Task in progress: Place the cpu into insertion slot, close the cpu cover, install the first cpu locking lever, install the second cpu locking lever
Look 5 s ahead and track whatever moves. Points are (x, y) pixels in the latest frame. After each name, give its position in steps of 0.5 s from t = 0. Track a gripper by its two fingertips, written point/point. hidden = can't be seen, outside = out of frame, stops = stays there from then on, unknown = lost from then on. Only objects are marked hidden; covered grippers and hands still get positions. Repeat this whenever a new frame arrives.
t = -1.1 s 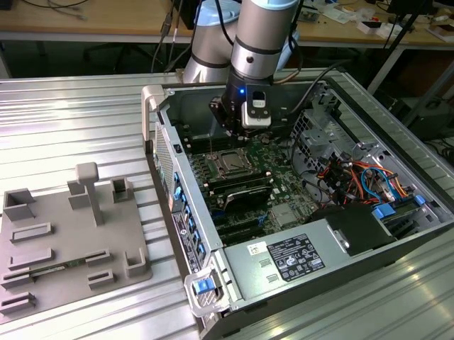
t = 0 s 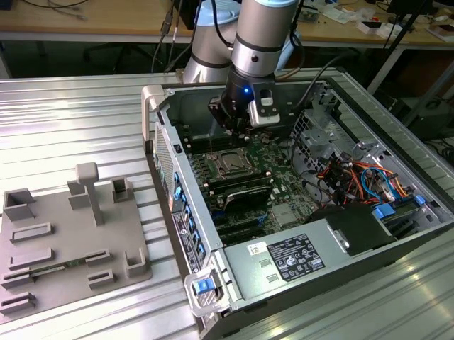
gripper: (236, 139)/(235, 139) (235, 139)/(235, 139) (233, 139)/(233, 139) (231, 140)/(231, 140) (228, 140)/(227, 140) stops

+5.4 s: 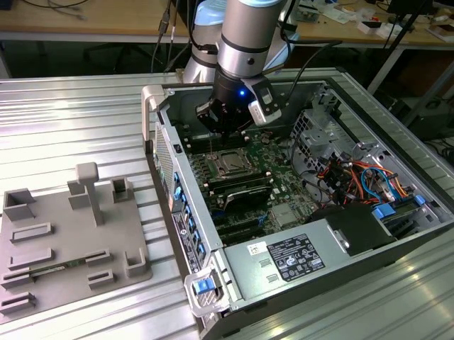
gripper: (224, 140)/(224, 140) (224, 140)/(224, 140) (222, 140)/(222, 140) (221, 140)/(221, 140) (221, 140)/(220, 141) (220, 140)/(220, 140) (217, 140)/(217, 140) (214, 141)/(214, 141) (213, 140)/(213, 140) stops

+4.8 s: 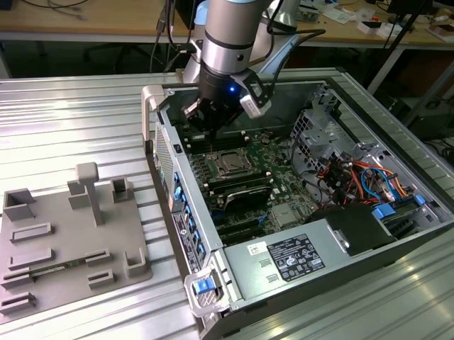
metal CPU locking lever: (211, 144) (211, 144) (212, 143) (214, 142) (220, 144) (224, 144) stops
gripper: (212, 137)/(212, 138) (210, 137)/(210, 137) (209, 136)/(209, 136) (215, 135)/(215, 135) (221, 134)/(220, 134) (221, 134)/(220, 135) (221, 135)/(221, 135) (221, 136)/(221, 136) (221, 137)/(221, 137) (232, 137)/(232, 137) (238, 138)/(238, 138)

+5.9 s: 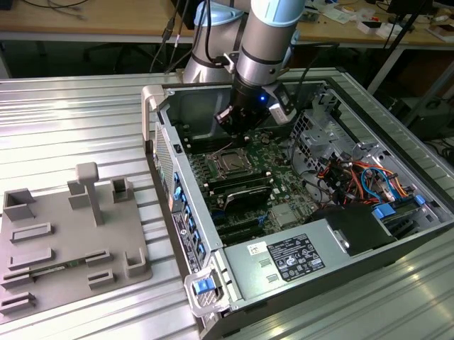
gripper: (238, 138)/(238, 138) (237, 138)/(237, 139) (235, 139)/(235, 139) (234, 139)/(234, 139) (231, 140)/(230, 140) (229, 140)/(228, 140) (228, 139)/(227, 139) (231, 138)/(231, 138) (235, 140)/(235, 140) stops

